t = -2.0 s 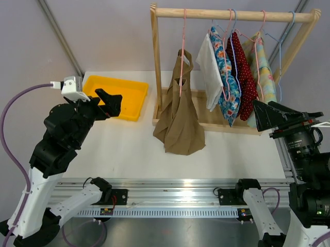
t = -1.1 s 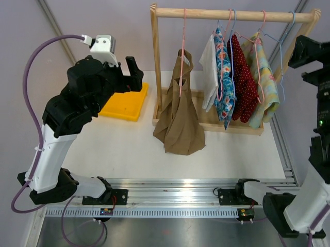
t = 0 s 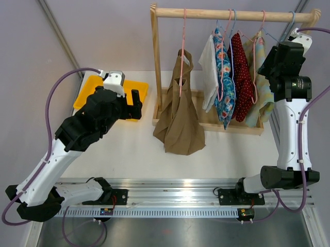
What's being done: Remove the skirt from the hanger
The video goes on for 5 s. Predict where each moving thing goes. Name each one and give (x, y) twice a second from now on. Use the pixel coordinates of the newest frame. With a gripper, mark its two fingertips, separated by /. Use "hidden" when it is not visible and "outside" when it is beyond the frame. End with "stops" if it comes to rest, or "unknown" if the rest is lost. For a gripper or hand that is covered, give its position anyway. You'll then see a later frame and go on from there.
pastel floral skirt: (258, 81) (263, 83) (262, 92) (262, 100) (261, 108) (260, 109) (258, 110) (231, 162) (189, 169) (142, 141) (118, 117)
blue floral skirt: (224, 80) (222, 79) (221, 78) (220, 78) (219, 77) (218, 78) (220, 79) (217, 79) stops
blue wire hanger: (277, 56) (291, 55) (292, 64) (292, 73) (291, 81) (290, 82) (292, 82) (294, 80) (288, 71) (279, 57) (276, 53)
pink wire hanger: (221, 55) (220, 54) (217, 54) (214, 53) (212, 53) (213, 53) (214, 54) (212, 52) stops
robot's left gripper: (119, 101)/(141, 104) (120, 103)/(142, 106) (119, 99)/(142, 101) (165, 97)/(185, 111) (227, 133)/(242, 155) (238, 131)/(254, 153) (244, 141)/(244, 142) (196, 189)/(196, 189) (160, 177)/(160, 177) (127, 117)/(128, 117) (99, 42)/(99, 42)
robot's right gripper: (268, 69)/(282, 74) (277, 67)/(277, 67) (287, 55)/(287, 55) (282, 86)/(282, 86) (278, 98)/(278, 98) (277, 100)/(277, 100) (281, 100)/(281, 100) (291, 93)/(291, 93) (275, 86)/(275, 86) (268, 69)/(268, 69) (269, 62)/(269, 62)

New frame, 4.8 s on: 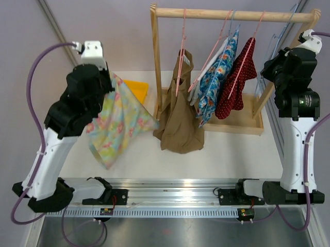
pastel floral skirt: (117, 121) (121, 111) (125, 101) (127, 94) stops
red polka-dot skirt: (236, 81) (237, 82) (238, 82) (239, 83) (239, 85) (238, 84) (244, 86) (250, 89) (241, 100) (242, 105) (241, 105)
blue wire hanger: (275, 51) (277, 54) (280, 57) (282, 58) (282, 54) (277, 52) (279, 54) (282, 57) (278, 51) stops
pink wire hanger: (246, 56) (247, 57) (249, 58) (250, 59) (251, 60) (251, 60) (258, 59) (265, 57) (258, 69) (262, 80) (263, 81)
pink wire hanger: (210, 52) (212, 54) (213, 56) (215, 58) (216, 58) (216, 58) (216, 58) (217, 58) (217, 58) (215, 57) (210, 54)
robot's left gripper: (105, 73)/(105, 73) (97, 46)/(97, 46) (98, 84)/(116, 81) (91, 92)/(111, 86) (94, 103)/(114, 98) (94, 123)/(114, 118) (95, 129)/(114, 125) (116, 98)/(138, 100) (208, 110)/(222, 130) (230, 114)/(244, 134) (241, 123)/(241, 123)
robot's right gripper: (268, 64)/(268, 64) (270, 67)/(270, 67) (271, 69)/(271, 69) (266, 73)/(281, 84) (278, 70)/(298, 86) (253, 57)/(271, 67) (250, 68)/(250, 68) (260, 54)/(260, 54) (245, 79)/(245, 79) (248, 91)/(248, 91) (247, 89)/(247, 89)

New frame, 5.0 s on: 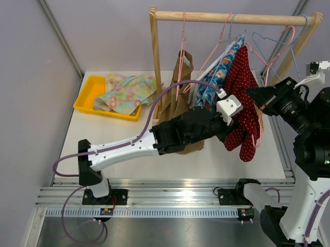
red polka-dot skirt: (241, 105) (212, 153) (193, 177) (167, 153) (117, 94) (112, 93) stops
blue floral skirt: (218, 80) (219, 82) (219, 84) (219, 83) (222, 83) (221, 83) (225, 83) (224, 83) (224, 84) (225, 92) (225, 110)
blue wire hanger: (279, 53) (280, 54) (283, 55) (286, 56) (286, 57) (285, 57) (286, 59) (287, 59) (287, 58) (286, 58) (284, 58)
pink wire hanger: (263, 81) (266, 67) (263, 58) (259, 57) (253, 57) (261, 58) (261, 56) (257, 55) (253, 57) stops
blue wire hanger: (223, 59) (224, 60) (225, 61) (225, 61) (228, 62) (227, 62) (229, 62) (228, 62) (232, 61) (239, 68) (243, 83)
pink wire hanger: (209, 54) (210, 54) (212, 55) (214, 57) (218, 58) (219, 58) (221, 59) (221, 59) (216, 57) (212, 56) (218, 57)
robot's left gripper: (240, 124)/(240, 124) (193, 194)/(193, 194) (180, 185)/(180, 185) (159, 135)/(159, 135) (101, 49)/(101, 49) (99, 82)/(118, 80) (90, 94)/(112, 89) (92, 122)/(113, 118) (97, 118)/(118, 115) (154, 86)/(175, 96) (207, 95)/(224, 111)
robot's right gripper: (248, 89)/(248, 89) (253, 76)/(253, 76) (253, 59)/(253, 59) (248, 68)/(248, 68) (245, 73)/(263, 83) (250, 75)/(268, 85) (239, 52)/(255, 58) (226, 55)/(232, 59) (229, 57)/(229, 57) (238, 57)/(238, 57) (236, 82)/(236, 82)

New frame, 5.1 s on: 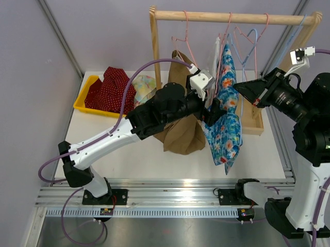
blue floral skirt: (224, 114) (224, 114) (216, 111) (234, 115) (233, 135) (216, 157) (217, 155) (214, 155) (195, 163) (166, 159) (145, 136)
white skirt: (214, 76) (218, 77) hidden hidden (215, 81) (216, 81) (217, 81) (216, 82) (214, 82) stops
pink wire hanger: (251, 56) (255, 60) (256, 60) (255, 60) (254, 61) stops
blue wire hanger: (242, 86) (244, 90) (250, 80) (253, 78) (255, 77) (255, 77) (254, 70) (254, 74) (250, 67) (243, 59) (239, 59)
pink wire hanger: (220, 58) (221, 61) (211, 61) (213, 61) (218, 62) (226, 61) (228, 60) (226, 61) (223, 62) (218, 63) (215, 63)
robot's left gripper: (209, 95)/(226, 110) (221, 101)/(221, 101) (189, 108)/(189, 108) (175, 107)/(191, 119) (202, 106)/(217, 122) (237, 133)/(247, 154) (206, 158)/(220, 171) (212, 171)/(212, 171) (191, 172)/(191, 172) (157, 145)/(157, 145) (137, 104)/(137, 104)
robot's right gripper: (236, 85)/(236, 85) (236, 91)/(236, 91) (243, 83)/(243, 83) (247, 78)/(247, 78) (250, 79)/(250, 79) (250, 79)/(250, 79) (249, 71)/(249, 71) (250, 76)/(250, 76) (246, 70)/(246, 70) (238, 56)/(238, 56) (237, 65)/(237, 65)

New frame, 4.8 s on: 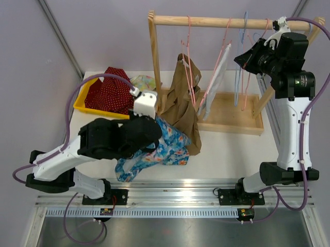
blue floral skirt: (153, 149) (135, 120) (118, 91) stops
white skirt: (214, 83) (214, 83) (214, 83) (213, 82) (213, 83) (212, 84) (208, 80) (211, 77) (219, 86) (219, 92) (220, 95)
pink wire hanger: (253, 62) (253, 63) (253, 64) (247, 61) (242, 61) (236, 61) (238, 64) (240, 63) (244, 62) (242, 60) (242, 60)
blue wire hanger: (241, 58) (237, 60) (233, 61) (231, 63) (234, 55) (238, 47) (233, 63) (236, 62) (238, 62) (233, 58) (234, 58)
pink wire hanger: (216, 63) (215, 63) (215, 63) (218, 63) (216, 63) (213, 62) (215, 62) (222, 62) (233, 79) (234, 89) (235, 94)
robot's left gripper: (152, 124)/(152, 124) (114, 75)/(114, 75) (96, 48)/(103, 47) (98, 71)/(118, 67) (84, 106)/(106, 99) (88, 117)/(110, 112) (98, 114)/(119, 111) (140, 79)/(161, 88) (200, 124)/(213, 148) (216, 132)/(231, 155) (206, 123)/(223, 143)
robot's right gripper: (237, 59)/(237, 59) (234, 67)/(252, 73) (233, 80)/(251, 87) (231, 76)/(247, 81) (223, 47)/(233, 53) (209, 58)/(213, 60) (213, 60)/(213, 60) (219, 58)/(219, 58) (233, 77)/(233, 77) (234, 84)/(234, 84) (235, 89)/(235, 89)

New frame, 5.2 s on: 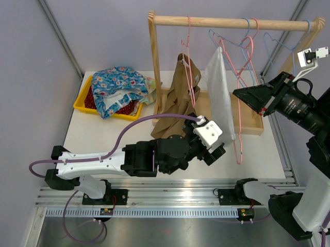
white skirt: (220, 95) (220, 95) (214, 104) (206, 128) (188, 168) (185, 171) (149, 156) (125, 125) (107, 102) stops
blue wire hanger: (235, 59) (236, 60) (236, 61) (237, 62) (235, 62) (241, 62) (235, 63) (232, 62) (229, 61) (227, 60) (231, 62)
pink wire hanger: (236, 96) (236, 97) (232, 91) (232, 81) (231, 62) (227, 56) (230, 63) (225, 62) (220, 61) stops
robot's left gripper: (206, 123)/(224, 144) (215, 129)/(226, 141) (215, 130)/(215, 130) (199, 177)/(199, 177) (181, 190)/(181, 190) (170, 180)/(170, 180) (145, 123)/(145, 123) (94, 60)/(94, 60) (102, 90)/(120, 88) (81, 74)/(104, 70) (86, 105)/(108, 100)
robot's right gripper: (235, 89)/(235, 89) (234, 91)/(234, 91) (232, 90)/(232, 90) (232, 79)/(232, 79) (230, 56)/(230, 56) (226, 50)/(226, 50) (226, 59)/(232, 62) (232, 71)/(248, 76) (227, 80)/(242, 84) (220, 60)/(228, 61) (183, 58)/(197, 60)

